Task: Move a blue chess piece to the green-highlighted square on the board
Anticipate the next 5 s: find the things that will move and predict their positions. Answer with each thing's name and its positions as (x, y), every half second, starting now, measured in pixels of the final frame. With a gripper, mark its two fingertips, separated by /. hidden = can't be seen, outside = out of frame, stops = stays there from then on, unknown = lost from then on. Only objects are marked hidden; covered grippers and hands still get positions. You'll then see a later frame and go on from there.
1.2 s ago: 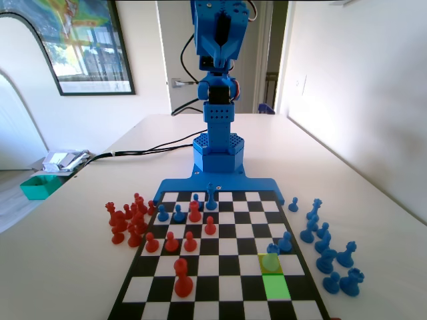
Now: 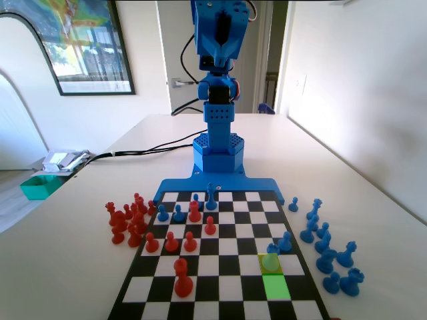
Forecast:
blue chess rook: (271, 258) (271, 258) (271, 258) (271, 258) (271, 258) (271, 258) (271, 258) (271, 258) (271, 258) (276, 259) (280, 272)
gripper: (215, 81)/(215, 81) (219, 78)/(219, 78) (239, 127)/(239, 127) (255, 193)/(255, 193) (270, 245)/(281, 249) (266, 267)/(283, 272) (260, 269)/(277, 274) (267, 270)/(284, 275) (264, 270)/(273, 273) (263, 269)/(268, 270) (274, 287)/(280, 289)

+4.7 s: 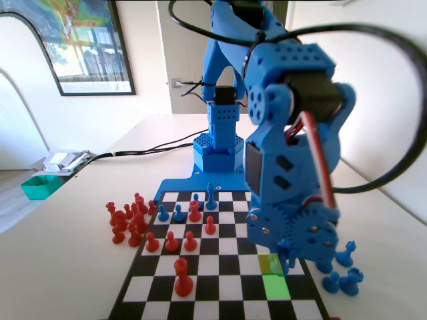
blue chess rook: (281, 261) (279, 279) stops
gripper: (271, 276)/(277, 278) (270, 293)/(276, 295) (270, 295)/(276, 297) (270, 298)/(275, 300) (268, 293)/(293, 303) (284, 264)/(285, 264) (246, 138)/(246, 138) (224, 96)/(224, 96) (219, 97)/(219, 97) (217, 87)/(217, 87) (215, 82)/(215, 82)

